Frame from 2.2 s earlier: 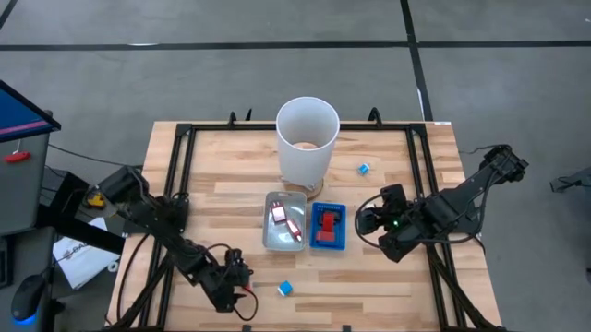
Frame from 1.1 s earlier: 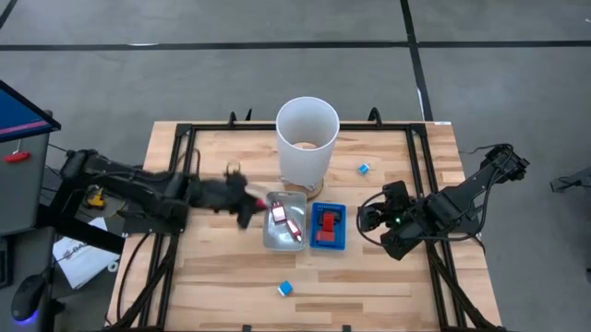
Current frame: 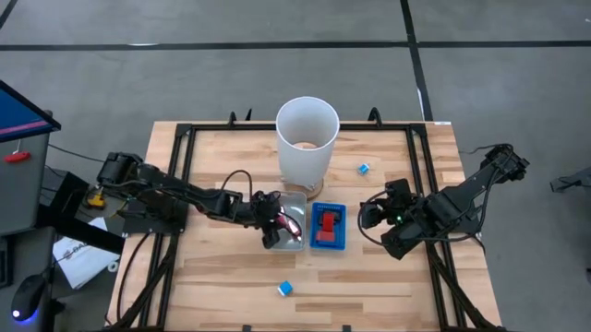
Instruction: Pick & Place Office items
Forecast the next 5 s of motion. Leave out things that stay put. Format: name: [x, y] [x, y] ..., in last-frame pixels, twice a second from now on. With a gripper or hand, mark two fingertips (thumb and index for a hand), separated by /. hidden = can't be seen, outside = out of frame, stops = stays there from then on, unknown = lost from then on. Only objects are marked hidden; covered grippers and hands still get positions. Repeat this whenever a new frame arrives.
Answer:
robot's left gripper: [283, 218]/[285, 225] [280, 218]/[283, 226] [275, 236]/[276, 243] [235, 294]/[231, 302] [270, 310]/[268, 323] [277, 301]/[284, 316] [279, 282]/[284, 298] [286, 287]/[290, 298] [288, 283]/[293, 296] [282, 281]/[291, 296] [283, 283]/[291, 295]
robot's right gripper: [361, 203]/[375, 200] [361, 203]/[375, 200] [360, 203]/[374, 200] [361, 210]/[375, 206] [366, 223]/[379, 215] [380, 232]/[389, 220] [382, 231]/[390, 218] [382, 226]/[390, 214] [383, 227]/[391, 215] stops

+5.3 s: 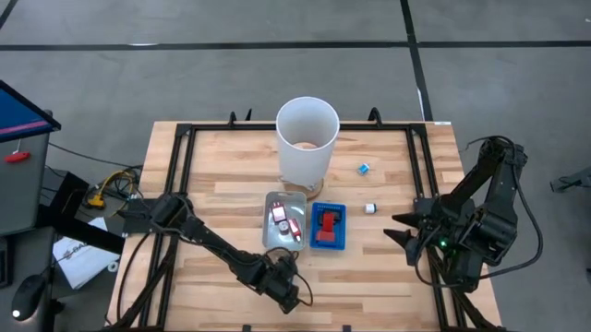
blue and white stamp: hidden [315, 260] [319, 218] [296, 230] [286, 234] hidden [285, 242] stops
robot's left gripper: [283, 286]/[288, 293] [330, 257]/[333, 265] [319, 217]/[324, 224] [287, 225]/[294, 231] [279, 227]/[286, 231] [277, 216]/[291, 226] [252, 218]/[253, 226] [252, 194]/[251, 201] [241, 199]/[239, 204] [240, 194]/[238, 199] [240, 193]/[239, 198]
robot's right gripper: [384, 230]/[392, 218] [383, 231]/[390, 218] [382, 234]/[389, 222] [382, 234]/[389, 222] [382, 234]/[389, 222] [382, 233]/[389, 221] [383, 231]/[391, 219] [376, 222]/[385, 212] [370, 212]/[381, 203] [372, 211]/[380, 196] [372, 221]/[373, 206]

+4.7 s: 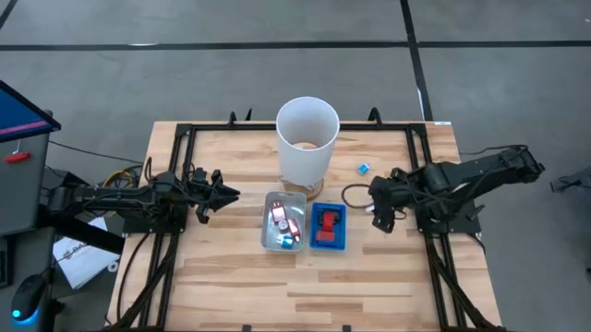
white and green stamp: [370, 208] hidden hidden hidden hidden hidden [350, 222] [318, 229] [289, 232] [280, 230] [274, 233]
robot's right gripper: [372, 212]/[378, 197] [369, 221]/[369, 206] [367, 211]/[370, 197] [367, 211]/[370, 198] [370, 214]/[373, 201] [370, 216]/[372, 210] [373, 246]/[374, 240] [325, 258]/[326, 253] [284, 242]/[287, 235] [280, 227]/[287, 216] [286, 225]/[297, 213]

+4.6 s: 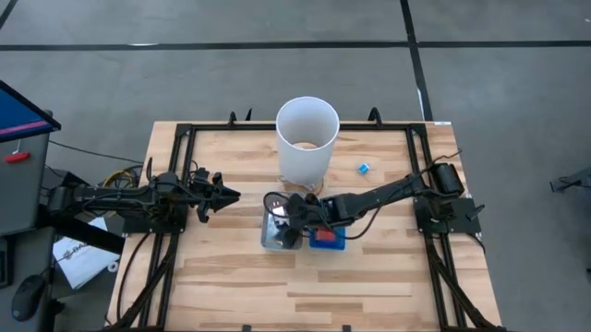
robot's right gripper: [279, 227]/[288, 214] [299, 226]/[311, 214] [356, 189]/[373, 186] [383, 171]/[398, 175] [375, 148]/[381, 155] [372, 142]/[382, 139] [368, 162]/[374, 150] [373, 168]/[370, 155] [368, 173]/[363, 160] [365, 177]/[360, 165] [373, 171]/[373, 165]

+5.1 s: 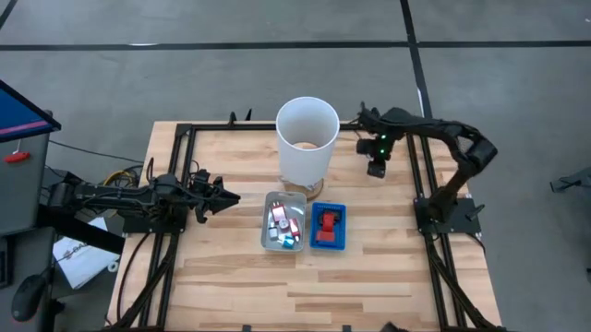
blue and white stamp: hidden [356, 202] [335, 219] [309, 225] [289, 215] hidden hidden hidden [296, 210] stops
robot's right gripper: [374, 172]/[375, 167] [365, 195]/[367, 190] [336, 228]/[337, 222] [290, 233]/[293, 226] [280, 216]/[285, 211] [281, 208]/[290, 200] [283, 222]/[296, 210] [301, 228]/[314, 214] [301, 238]/[313, 223] [281, 254]/[279, 234] [323, 237]/[318, 217]

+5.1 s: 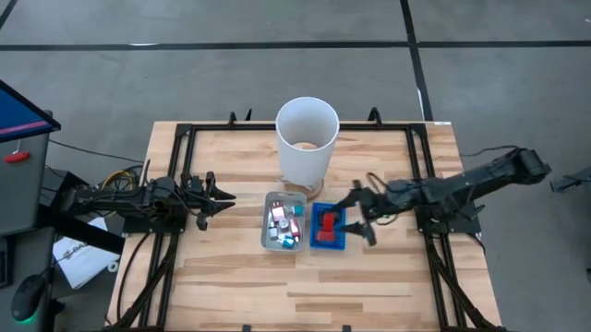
gloved human hand: outside outside outside outside outside outside outside [7, 292]/[26, 283] [14, 290]/[30, 290] [12, 294]/[30, 293] [10, 298]/[30, 296]
robot's right gripper: [333, 231]/[329, 212] [360, 222]/[356, 204] [366, 217]/[363, 198] [376, 222]/[370, 203] [375, 215]/[370, 197] stops

